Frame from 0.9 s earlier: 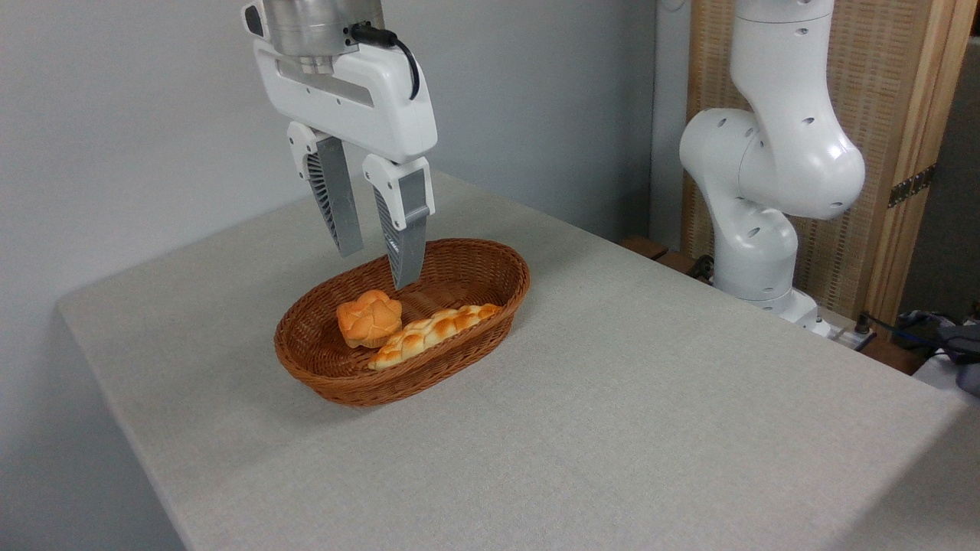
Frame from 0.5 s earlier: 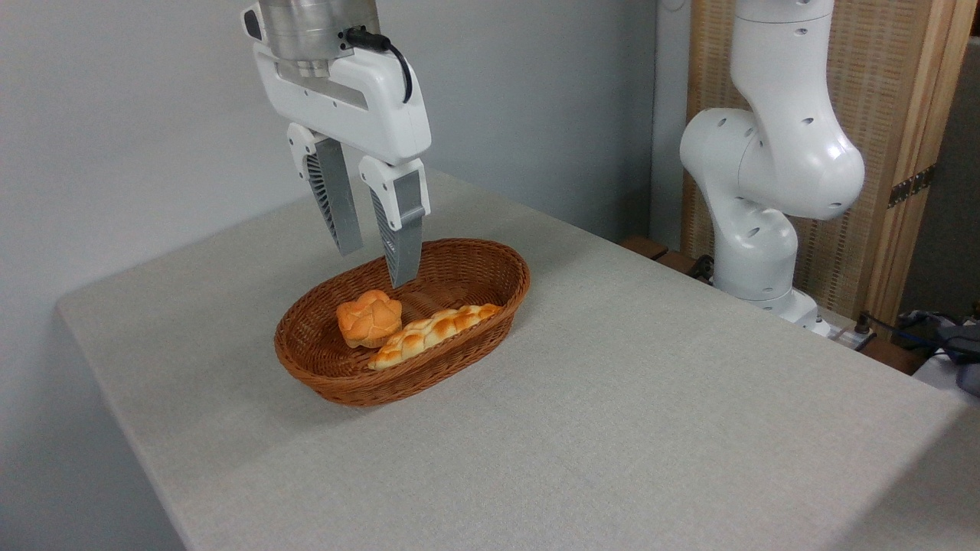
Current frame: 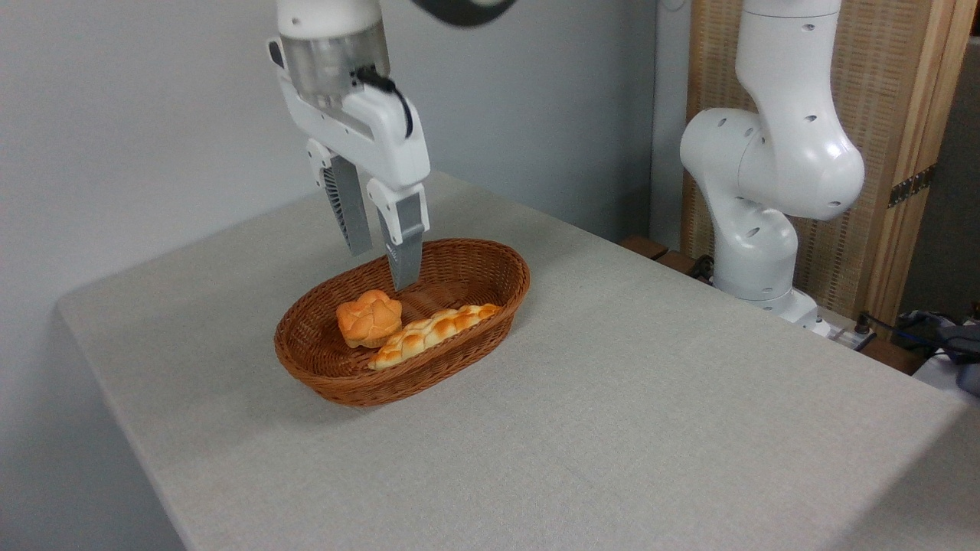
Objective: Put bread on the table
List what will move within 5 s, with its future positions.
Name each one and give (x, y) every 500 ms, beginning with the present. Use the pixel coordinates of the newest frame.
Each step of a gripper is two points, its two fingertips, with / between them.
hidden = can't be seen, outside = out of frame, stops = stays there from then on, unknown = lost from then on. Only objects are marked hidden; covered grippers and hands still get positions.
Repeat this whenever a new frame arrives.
round orange bread roll: (369, 318) (369, 318) (368, 318) (367, 318) (367, 320) (366, 317) (361, 302) (374, 333) (385, 412) (401, 463) (407, 469)
robot gripper: (361, 253)/(407, 286) (361, 274)/(395, 309) (361, 288)/(393, 322) (361, 300)/(394, 332) (366, 306)/(394, 333) (366, 305)/(390, 328) (358, 284)/(382, 306) (370, 308)/(397, 334) (382, 386)/(410, 415) (378, 400)/(417, 442) (366, 326)/(412, 367)

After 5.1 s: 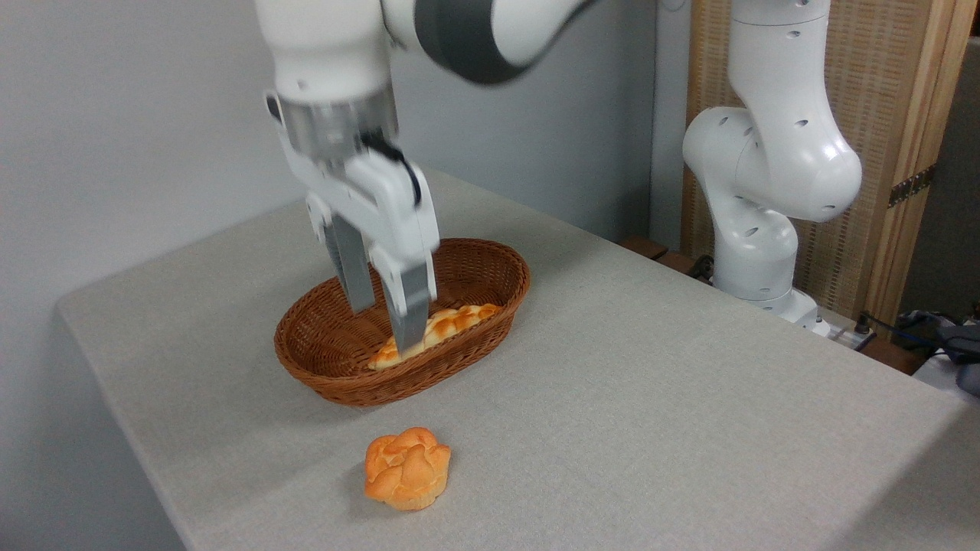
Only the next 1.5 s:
robot gripper: (363, 308)/(410, 347) (367, 253)/(414, 286) (360, 249)/(408, 280) (354, 254)/(403, 285)

